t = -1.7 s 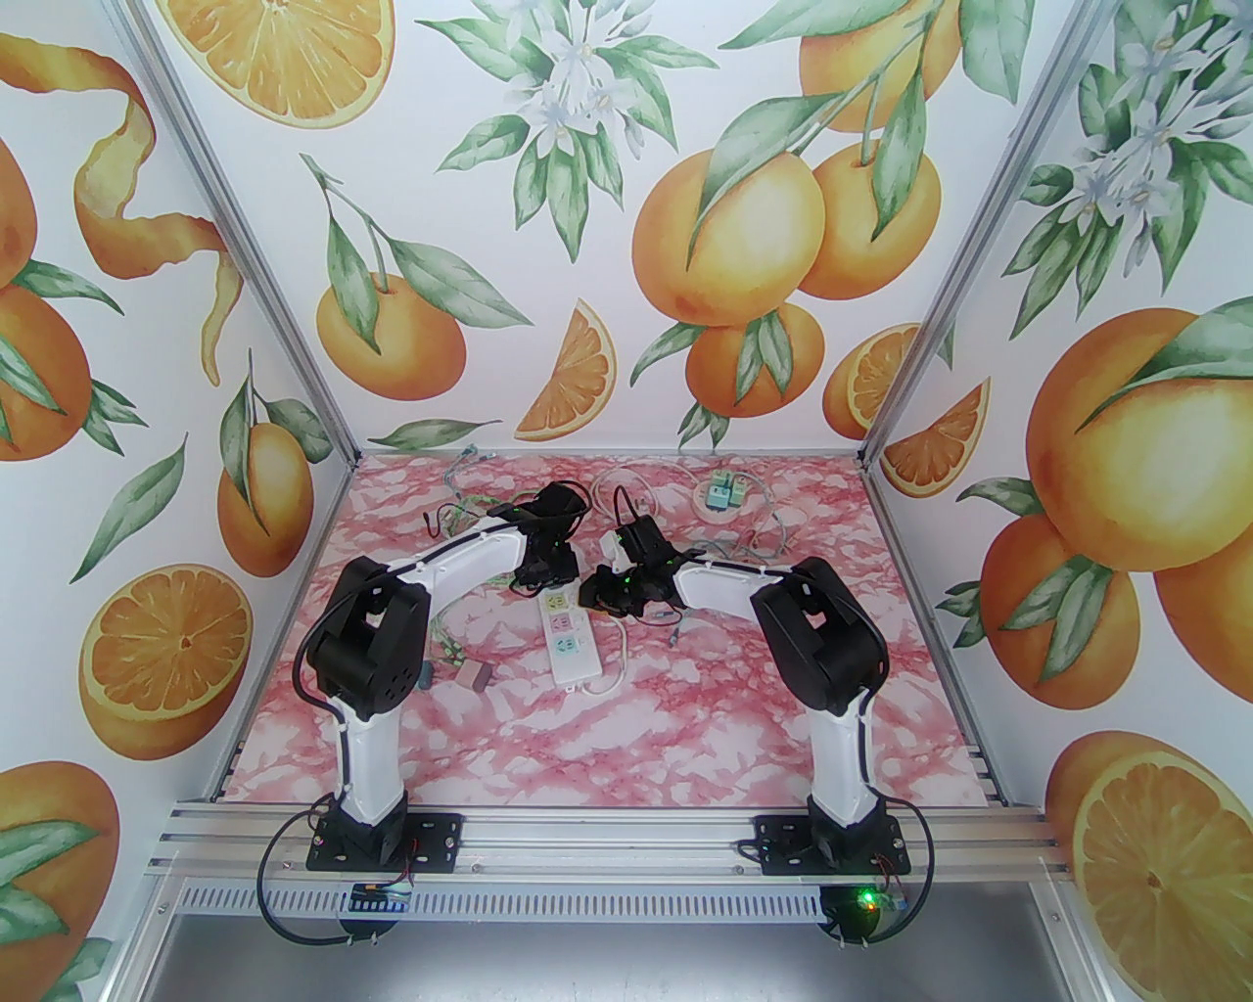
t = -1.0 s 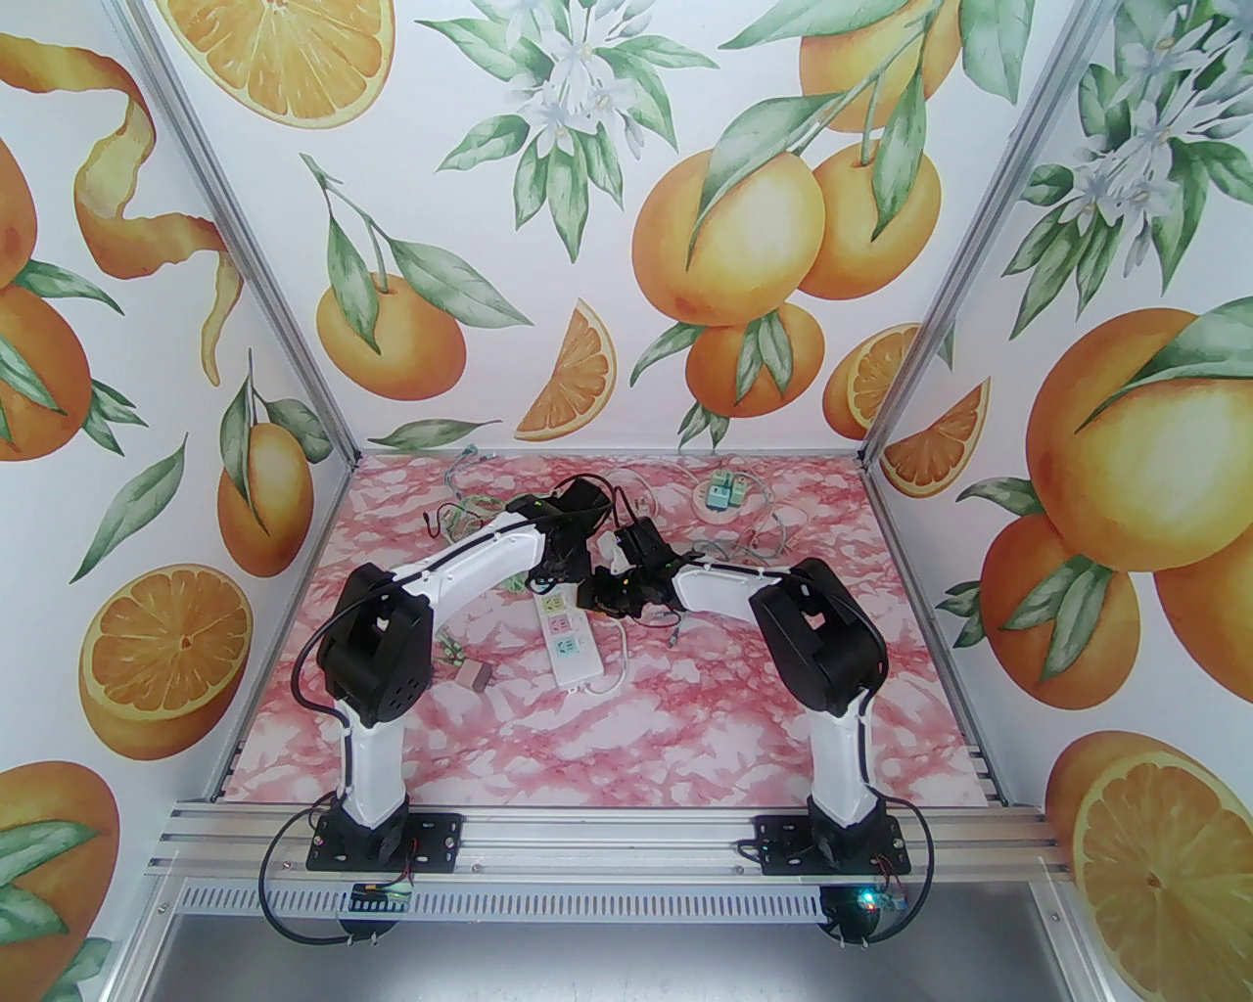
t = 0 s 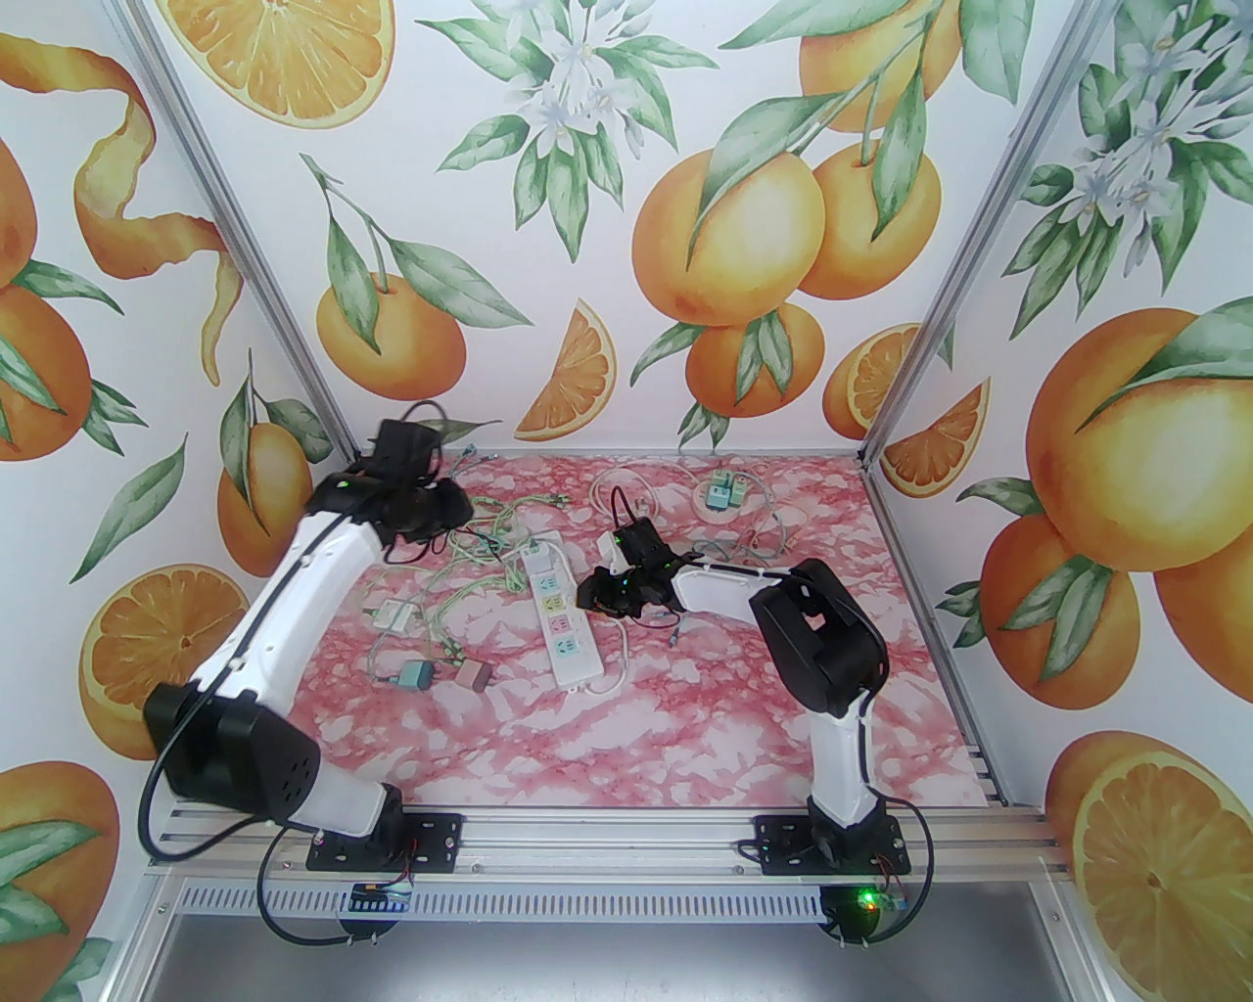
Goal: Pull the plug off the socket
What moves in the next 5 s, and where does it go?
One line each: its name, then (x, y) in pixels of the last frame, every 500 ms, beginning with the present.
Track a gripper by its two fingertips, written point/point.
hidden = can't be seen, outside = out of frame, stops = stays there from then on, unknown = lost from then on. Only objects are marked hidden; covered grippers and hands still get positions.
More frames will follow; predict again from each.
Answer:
teal plug with black cable: hidden hidden (458, 636) (487, 693) (476, 704) stops
left gripper: (458, 528)/(450, 507) (456, 584)/(446, 563) (464, 644)/(452, 624) (491, 704)/(485, 680) (486, 718)/(484, 687) (488, 638)/(476, 611) (513, 613)/(504, 584) (539, 588)/(533, 558) (552, 572)/(548, 543) stops

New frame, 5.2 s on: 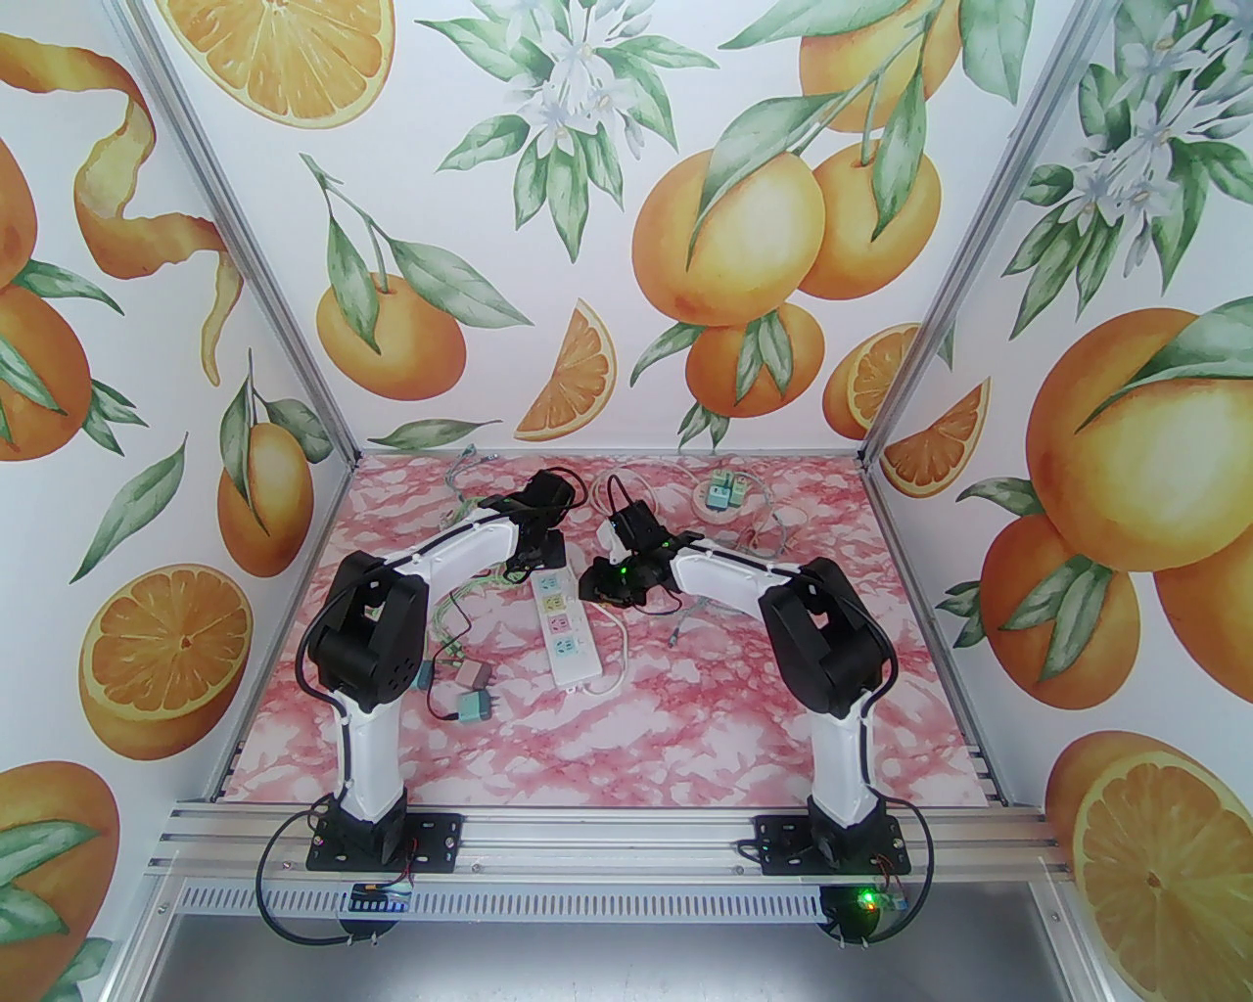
left gripper: (546, 566)/(542, 544) (554, 568)/(550, 546) (556, 573)/(554, 552) (562, 577)/(560, 556) (562, 575)/(560, 554) (564, 573)/(562, 552) (559, 560)/(557, 538) (543, 553)/(539, 531) (489, 570)/(481, 549) (427, 627)/(416, 607) (372, 677)/(358, 659)
right gripper: (583, 597)/(580, 585) (583, 589)/(582, 577) (583, 570)/(582, 558) (585, 560)/(583, 548) (585, 560)/(583, 548) (585, 560)/(583, 548) (583, 561)/(582, 549) (580, 556)/(580, 544) (571, 527)/(572, 512) (572, 525)/(574, 510) (577, 539)/(579, 523)

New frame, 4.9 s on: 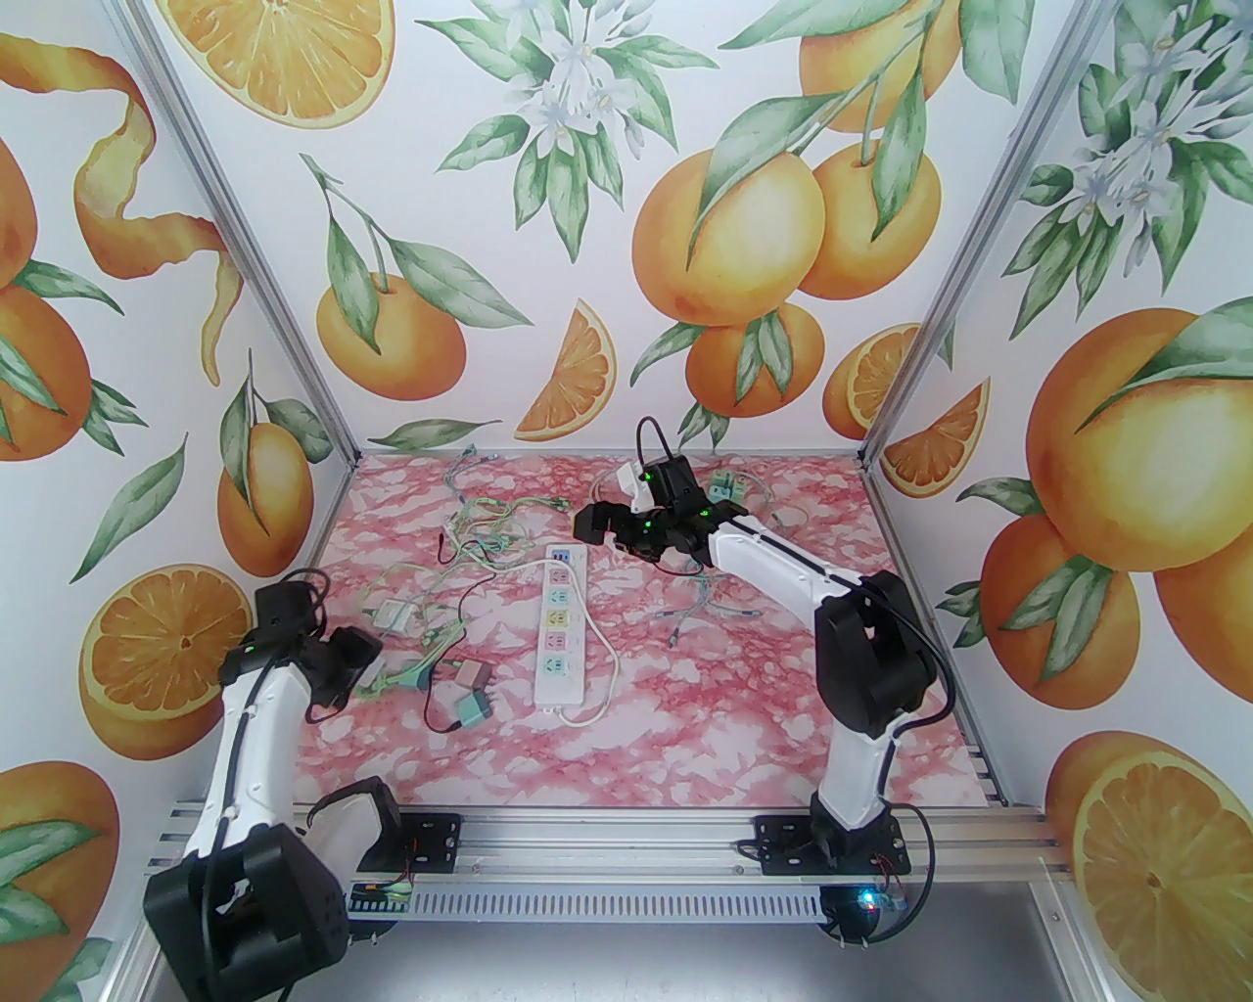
white plug with green cable: (368, 669) (343, 677) (335, 667) hidden hidden hidden hidden hidden hidden hidden hidden
round socket with teal plugs: (724, 495) (724, 495) (724, 495) (724, 495) (724, 495) (724, 495) (724, 495) (721, 499) (710, 516) (692, 540) (670, 569)
left gripper: (378, 675)/(364, 658) (347, 685)/(335, 663) (337, 685)/(347, 642) (414, 626)/(409, 592) (478, 589)/(466, 560) (523, 583)/(516, 555) (568, 577)/(565, 551) (576, 575)/(574, 552) (576, 575)/(574, 552) (574, 579)/(572, 555) (571, 584)/(569, 559)
right gripper: (576, 536)/(578, 521) (582, 550)/(583, 532) (582, 550)/(583, 532) (591, 547)/(593, 529) (613, 538)/(615, 518) (653, 518)/(657, 496) (693, 497)/(698, 474) (696, 496)/(702, 476) (687, 513)/(693, 494) (670, 539)/(675, 518) (649, 569)/(650, 548)

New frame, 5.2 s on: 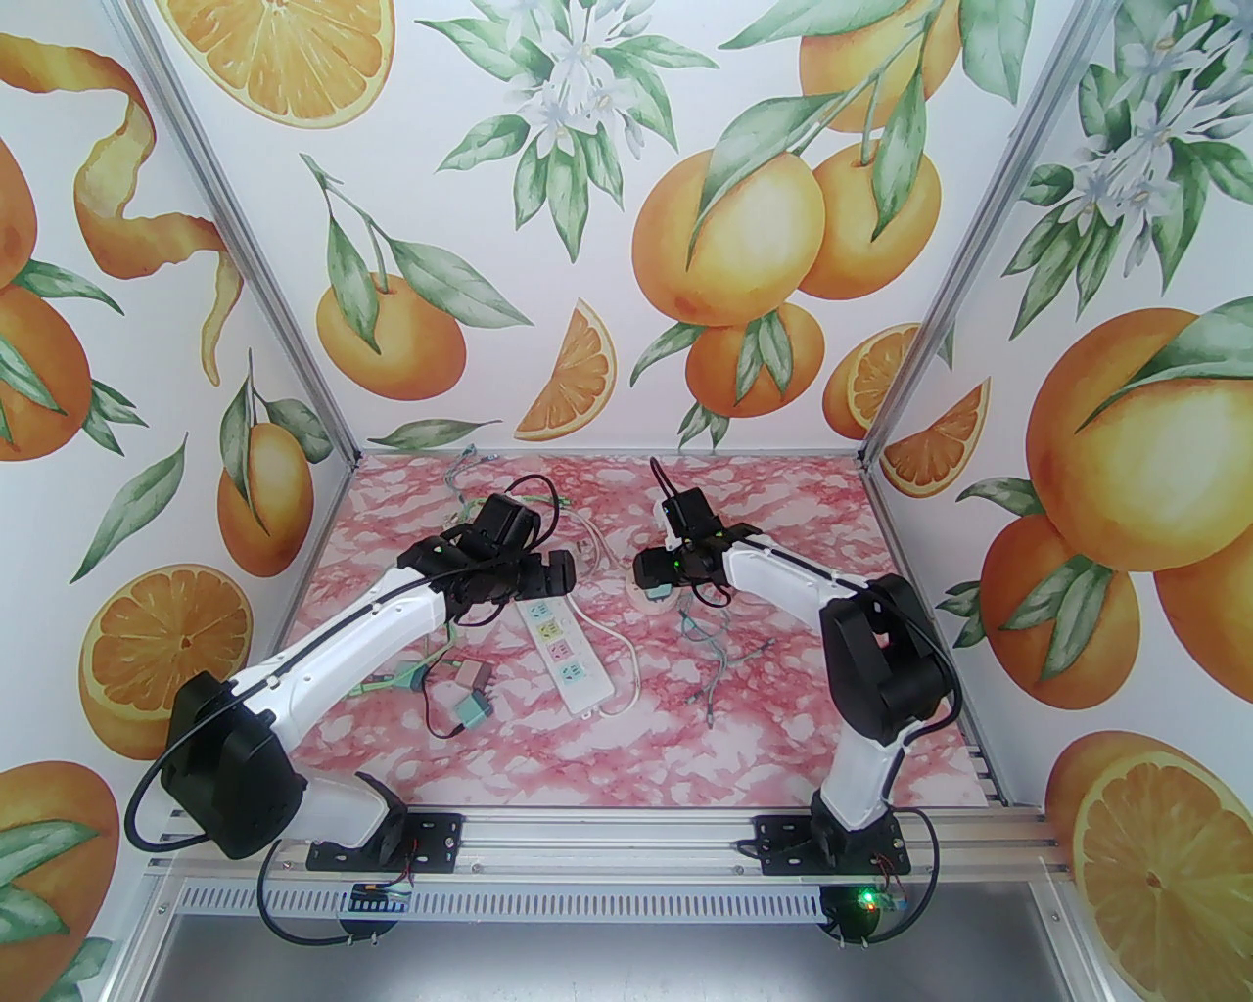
left gripper: (570, 587)/(568, 562) (587, 587)/(585, 562) (630, 596)/(628, 569) (664, 598)/(664, 570) (666, 592)/(666, 569) (661, 589)/(661, 568) (654, 591)/(654, 572) (642, 603)/(644, 584) stops
right gripper: (638, 583)/(638, 562) (640, 592)/(640, 566) (673, 593)/(675, 569) (703, 583)/(709, 563) (705, 579)/(713, 560) (702, 583)/(709, 564) (694, 588)/(703, 568) (678, 592)/(687, 570) (664, 595)/(672, 574) stops

